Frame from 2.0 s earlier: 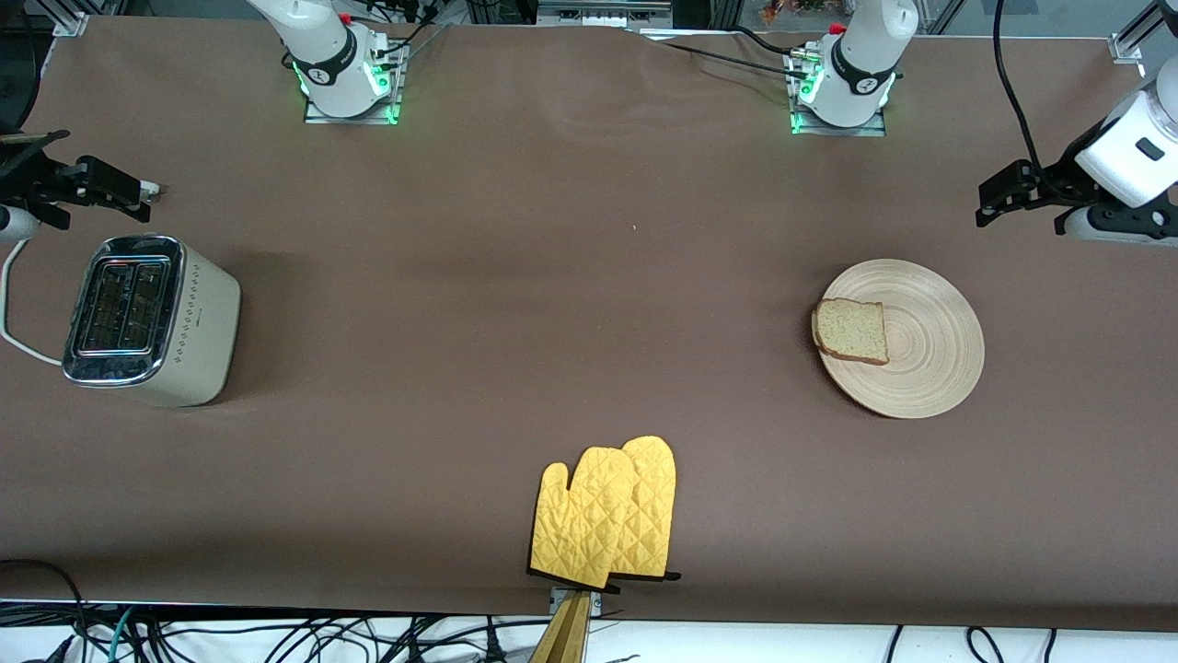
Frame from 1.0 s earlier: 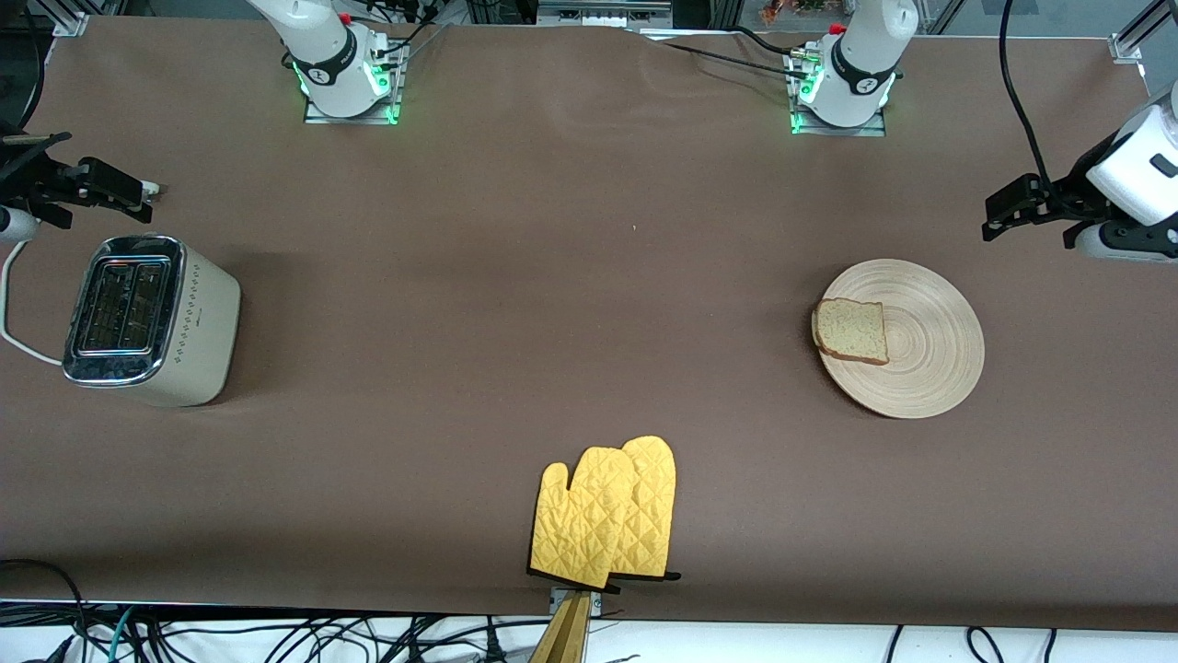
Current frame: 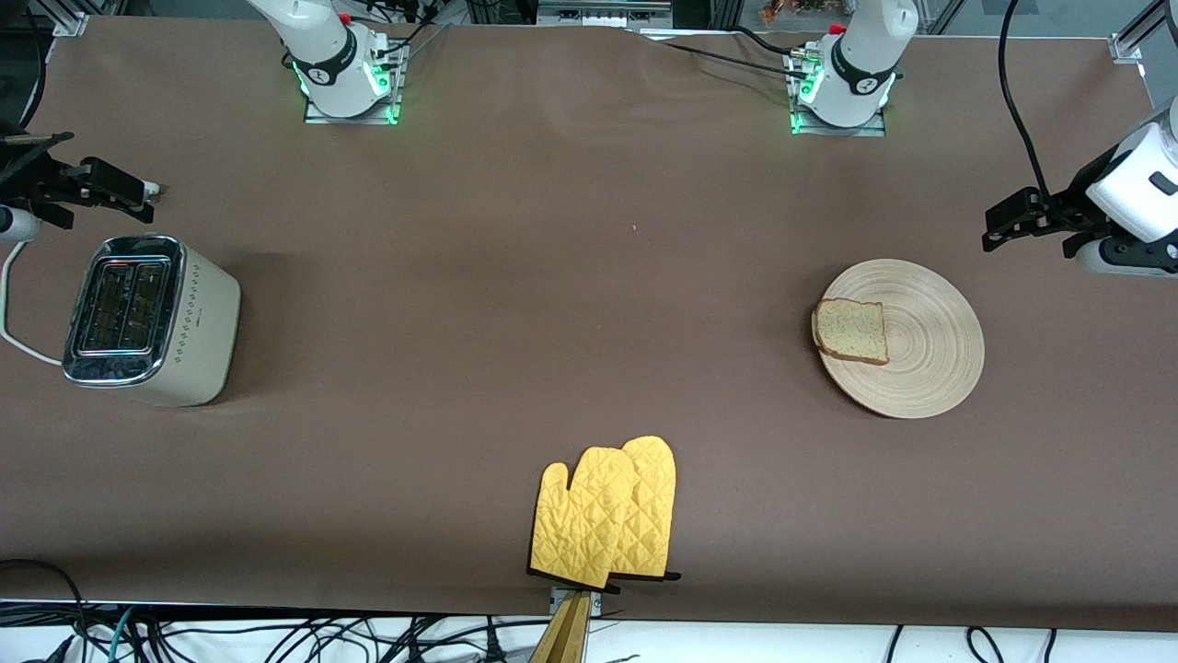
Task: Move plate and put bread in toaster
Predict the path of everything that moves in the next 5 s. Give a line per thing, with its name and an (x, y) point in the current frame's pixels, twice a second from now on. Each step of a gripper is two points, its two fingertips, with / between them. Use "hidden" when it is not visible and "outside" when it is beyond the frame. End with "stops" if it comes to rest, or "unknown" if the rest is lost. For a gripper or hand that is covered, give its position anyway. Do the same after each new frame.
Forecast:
robot's left gripper: (988, 243)/(1062, 248) (987, 245)/(1061, 249) (987, 245)/(1061, 250) (988, 247)/(1062, 251) (989, 248)/(1062, 252) (1003, 255)/(1077, 257) (1054, 276)/(1123, 283) (1068, 316)/(1106, 328) (1010, 326)/(1031, 338) (957, 330)/(968, 342) (939, 333)/(946, 342)

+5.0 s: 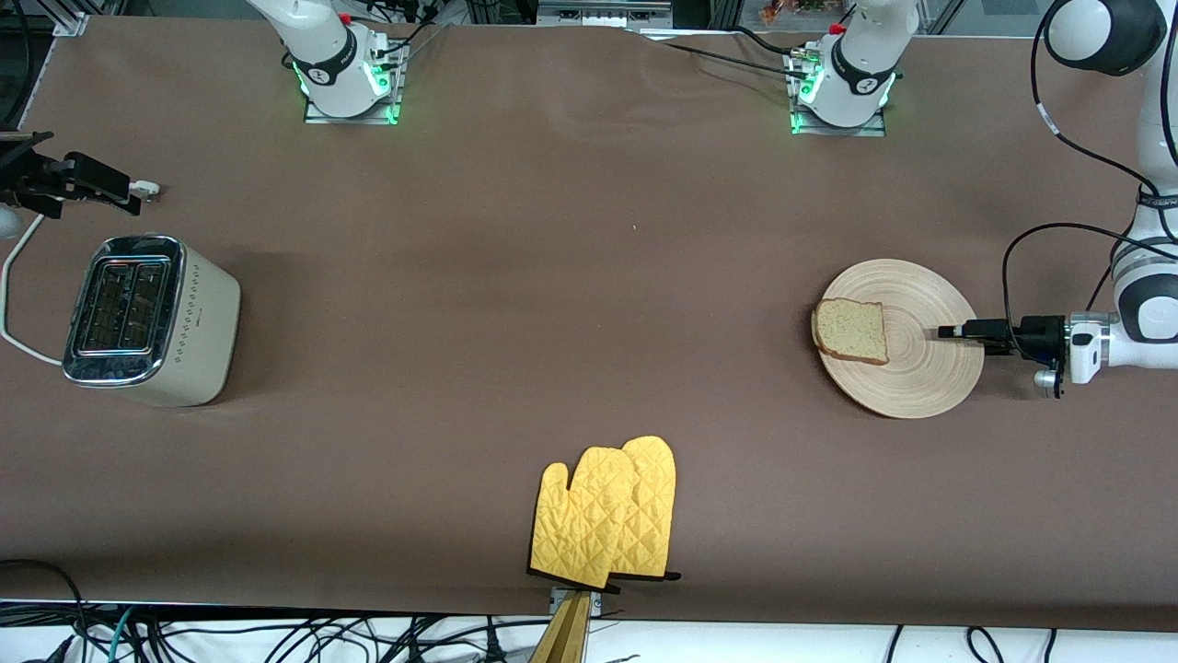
round wooden plate: (900, 339) (888, 338) (877, 336) (862, 337) (817, 344) (715, 348) (614, 352) (591, 346) stops
slice of bread: (850, 331) (837, 331) (824, 330) (808, 330) (762, 334) (661, 338) (561, 342) (542, 339) stops
robot's left gripper: (939, 333)/(946, 342) (932, 334)/(933, 336) (924, 330)/(925, 332) (913, 335)/(913, 337) (872, 343)/(872, 344) (766, 356)/(768, 357) (669, 351)/(672, 353) (633, 345)/(636, 347) (634, 344)/(638, 347) (644, 347)/(656, 358) (745, 353)/(766, 370)
robot's right gripper: (62, 210)/(134, 208) (61, 210)/(133, 207) (59, 209)/(131, 207) (59, 208)/(131, 207) (59, 208)/(131, 207) (61, 209)/(133, 207) (70, 210)/(142, 207) (99, 218)/(171, 211) (147, 241)/(212, 232) (305, 286)/(362, 284) (430, 322)/(478, 329)

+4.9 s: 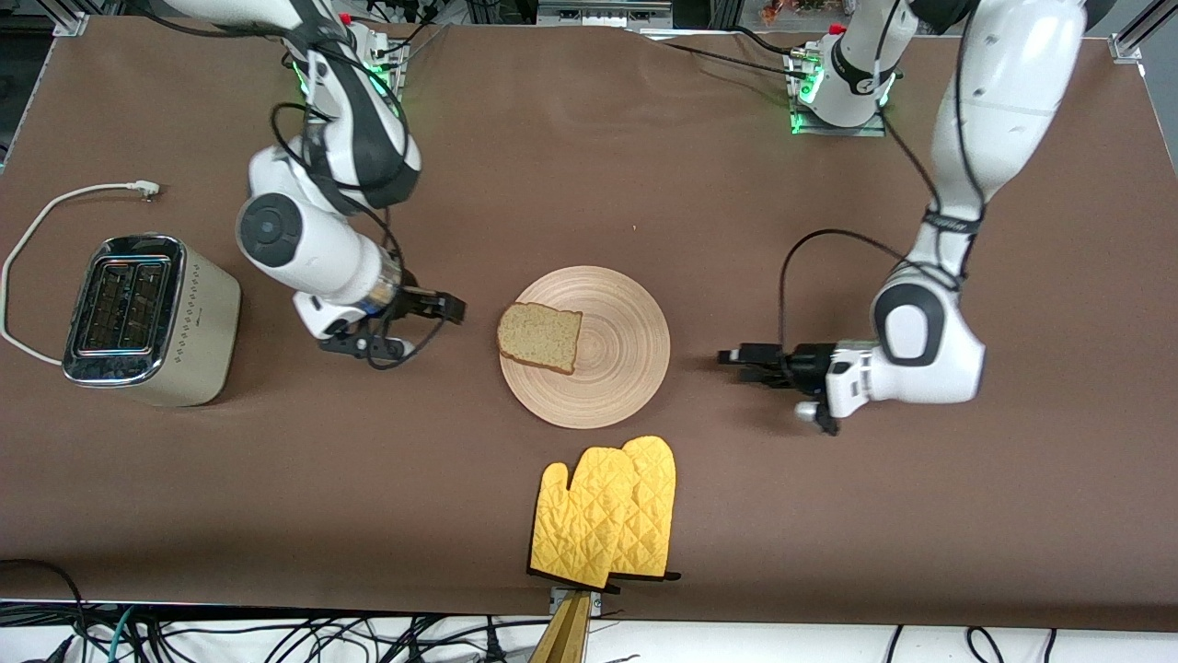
slice of bread: (539, 337) (539, 337) (545, 335) (522, 321) (425, 310) (232, 288) (115, 279) (103, 296) (120, 309) stops
robot's left gripper: (716, 358)/(736, 373) (826, 325)/(858, 353) (922, 284)/(973, 316) (974, 197)/(1045, 206) (1031, 191)/(1102, 184) (1022, 216)/(1096, 210) (1010, 243)/(1085, 236) (998, 245)/(1070, 236) (986, 252)/(1058, 243) (991, 252)/(1064, 243) (996, 252)/(1069, 243)
robot's right gripper: (403, 312)/(454, 319) (480, 340)/(520, 346) (506, 337)/(515, 338) (500, 319)/(504, 320) (395, 312)/(399, 312) (193, 288)/(198, 289) (52, 270)/(58, 271) (50, 296)/(56, 296) (46, 311)/(73, 311) (72, 294)/(145, 295) (96, 256)/(165, 250)

